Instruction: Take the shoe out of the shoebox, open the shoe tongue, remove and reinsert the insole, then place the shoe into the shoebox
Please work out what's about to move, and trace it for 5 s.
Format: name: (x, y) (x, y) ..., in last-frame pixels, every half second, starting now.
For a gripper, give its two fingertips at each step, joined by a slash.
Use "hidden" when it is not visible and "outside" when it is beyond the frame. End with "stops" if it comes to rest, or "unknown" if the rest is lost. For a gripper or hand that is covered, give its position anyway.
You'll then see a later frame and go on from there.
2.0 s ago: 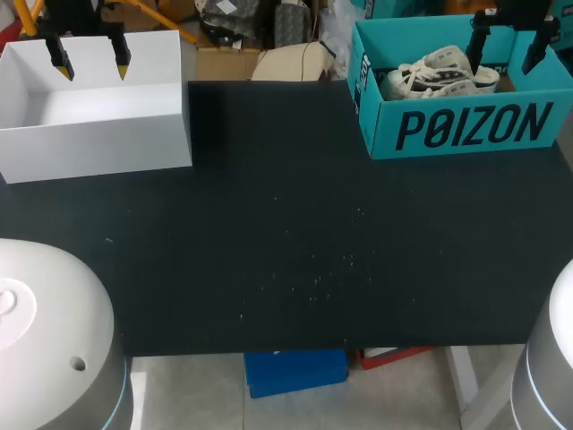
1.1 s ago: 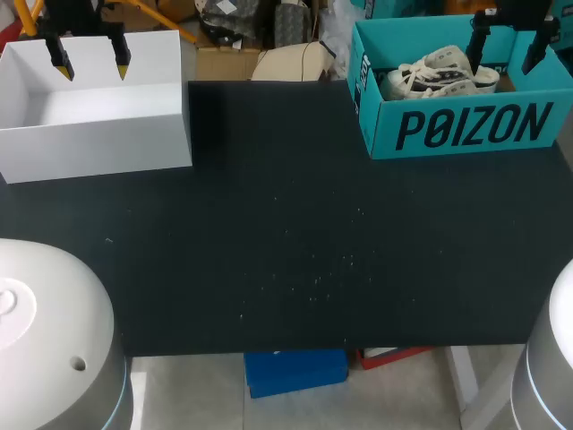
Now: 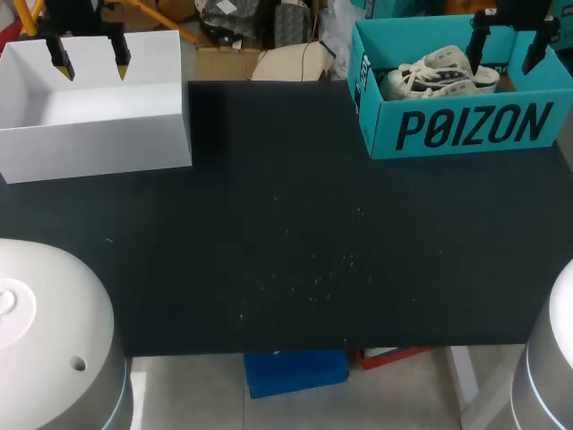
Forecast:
robot's right gripper: (475, 73)/(521, 73) (475, 73)/(521, 73) (475, 73)/(521, 73) (468, 41)/(509, 34) (476, 51)/(502, 30) (464, 60)/(470, 29) (464, 58)/(458, 44) (470, 72)/(458, 63) (465, 84)/(457, 75) (455, 98)/(450, 90) (454, 106)/(450, 99)

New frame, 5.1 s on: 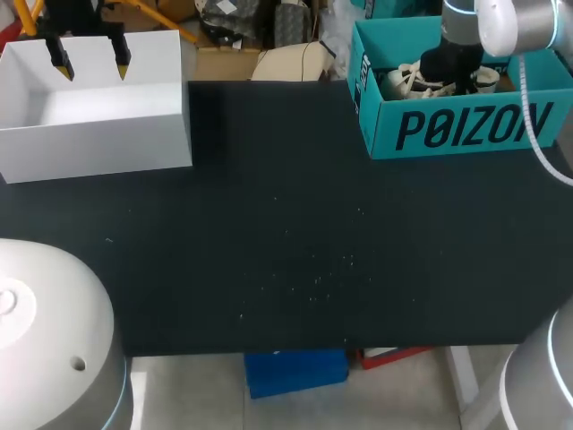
black and white canvas sneaker: (450, 105) (456, 97) (480, 60) (467, 31) (396, 77) (320, 138) (278, 189) (265, 214) (270, 219) stops
robot's right gripper: (453, 108)/(449, 102) (455, 98)/(455, 98) (482, 50)/(482, 49) (471, 13)/(471, 13) (397, 42)/(397, 42) (313, 129)/(313, 129) (266, 183)/(266, 182) (266, 204)/(266, 204) (264, 191)/(262, 174) (263, 175)/(260, 137) (288, 172)/(281, 135)

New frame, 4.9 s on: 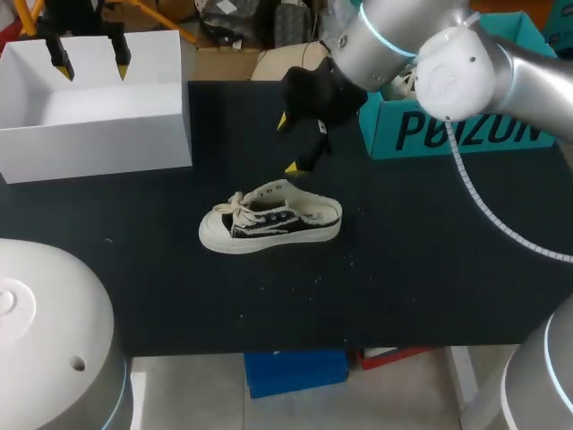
robot's left gripper: (73, 76)/(119, 77) (73, 76)/(119, 77) (73, 76)/(119, 77) (73, 76)/(119, 77) (73, 76)/(119, 77) (73, 76)/(119, 77) (73, 76)/(119, 77) (73, 76)/(119, 77) (73, 76)/(119, 77) (123, 72)/(170, 83) (140, 82)/(177, 102)
robot's right gripper: (287, 172)/(280, 135) (290, 174)/(283, 137) (291, 174)/(284, 137) (317, 187)/(309, 151) (323, 214)/(313, 178) (320, 232)/(310, 198) (315, 240)/(307, 207) (314, 240)/(306, 208) (312, 242)/(305, 213) stops

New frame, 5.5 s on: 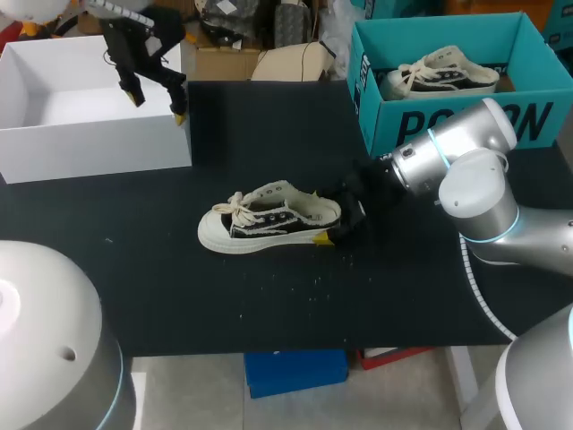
robot's left gripper: (146, 105)/(182, 121) (166, 118)/(208, 132) (183, 134)/(230, 145) (208, 146)/(256, 152) (249, 151)/(297, 154) (247, 153)/(295, 156) (256, 180)/(301, 188) (257, 195)/(298, 207) (252, 202)/(292, 215) (265, 205)/(279, 209) (275, 204)/(276, 205)

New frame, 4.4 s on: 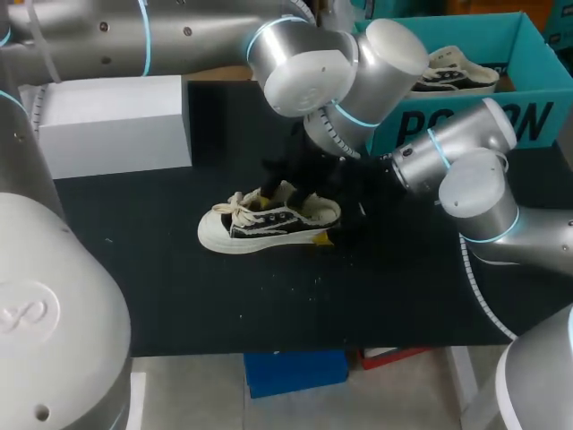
robot's left gripper: (261, 204)/(280, 210) (273, 206)/(274, 207) (278, 191)/(279, 191) (248, 192)/(249, 193) (218, 207)/(228, 208) (178, 206)/(219, 209) (162, 222)/(206, 222) (172, 207)/(217, 210) (232, 167)/(258, 174) (263, 166)/(263, 166) (268, 165)/(268, 165)

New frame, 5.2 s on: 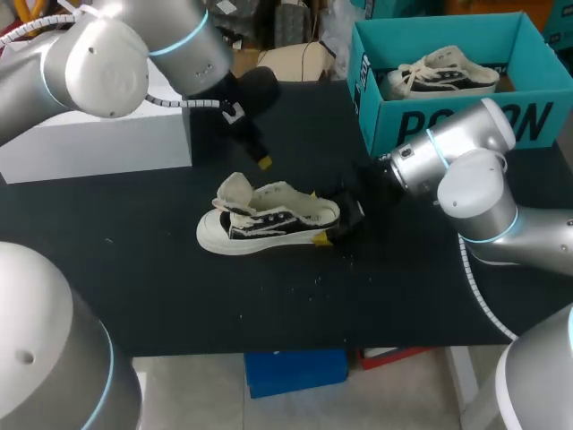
robot's left gripper: (270, 166)/(270, 166) (275, 164)/(275, 164) (280, 167)/(280, 167) (278, 189)/(278, 189) (288, 203)/(288, 203) (295, 223)/(295, 223) (293, 236)/(293, 236) (296, 237)/(296, 237) (296, 236)/(297, 238) (291, 227)/(293, 238) (285, 227)/(287, 238)

